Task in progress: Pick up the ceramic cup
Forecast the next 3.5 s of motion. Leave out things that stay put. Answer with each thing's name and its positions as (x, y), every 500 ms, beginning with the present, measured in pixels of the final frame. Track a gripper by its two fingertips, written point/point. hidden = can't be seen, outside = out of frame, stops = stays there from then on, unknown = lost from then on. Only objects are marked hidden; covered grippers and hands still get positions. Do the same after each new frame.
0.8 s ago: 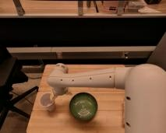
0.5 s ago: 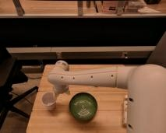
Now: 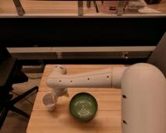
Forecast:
white ceramic cup: (50, 102) (54, 100) (57, 98) (57, 97) (58, 96) (59, 96) (60, 95) (61, 94)
robot gripper: (54, 101)/(68, 97) (57, 100)/(63, 98) (59, 98)/(63, 97) (60, 96)/(63, 96) (60, 96)/(64, 95) (61, 95)/(65, 94) (63, 94)/(66, 94) (64, 93)/(67, 93)

